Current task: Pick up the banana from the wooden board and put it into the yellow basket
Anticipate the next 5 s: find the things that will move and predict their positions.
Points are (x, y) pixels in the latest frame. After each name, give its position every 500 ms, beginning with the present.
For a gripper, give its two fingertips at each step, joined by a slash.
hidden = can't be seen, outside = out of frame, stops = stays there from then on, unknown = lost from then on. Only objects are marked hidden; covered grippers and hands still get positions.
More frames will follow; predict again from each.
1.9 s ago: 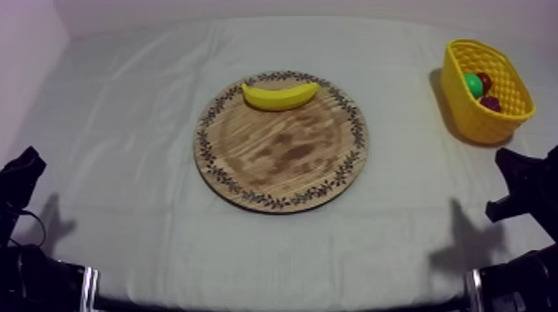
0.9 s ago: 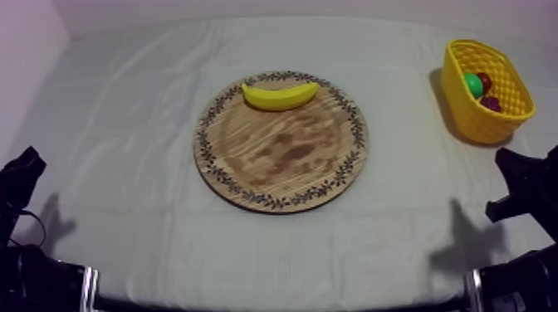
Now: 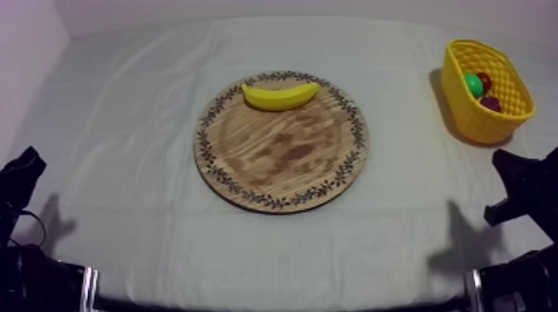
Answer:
yellow banana: (280, 97) (280, 97) (280, 97) (280, 97) (280, 97) (280, 97) (280, 97) (280, 97) (280, 97) (280, 96) (294, 81)
robot's right gripper: (490, 155)/(490, 155) (500, 108)/(500, 107) (480, 15)/(480, 15) outside (344, 23)/(345, 23) (320, 60)/(330, 45) (298, 80)/(320, 41) (280, 105)/(299, 69) (272, 122)/(291, 87) (270, 126)/(289, 95) (276, 120)/(284, 105)

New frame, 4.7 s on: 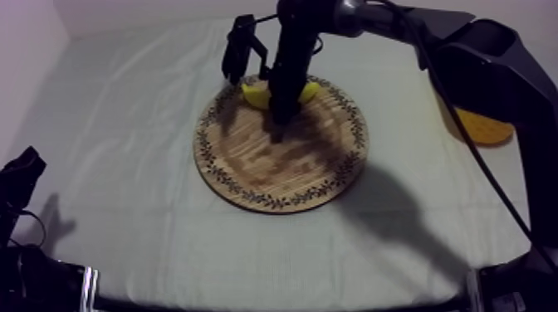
yellow banana: (280, 96) (303, 71) (327, 47) (434, 3) (493, 15) (489, 58) hidden hidden hidden hidden hidden
robot's right gripper: (271, 127)/(286, 100) (280, 119)/(287, 105) (321, 73)/(331, 59) outside (475, 13)/(493, 14) (481, 43)/(500, 45) (471, 35)/(511, 41) (465, 4)/(496, 9) (486, 11)/(492, 11) (525, 59)/(525, 59) (553, 94)/(554, 94)

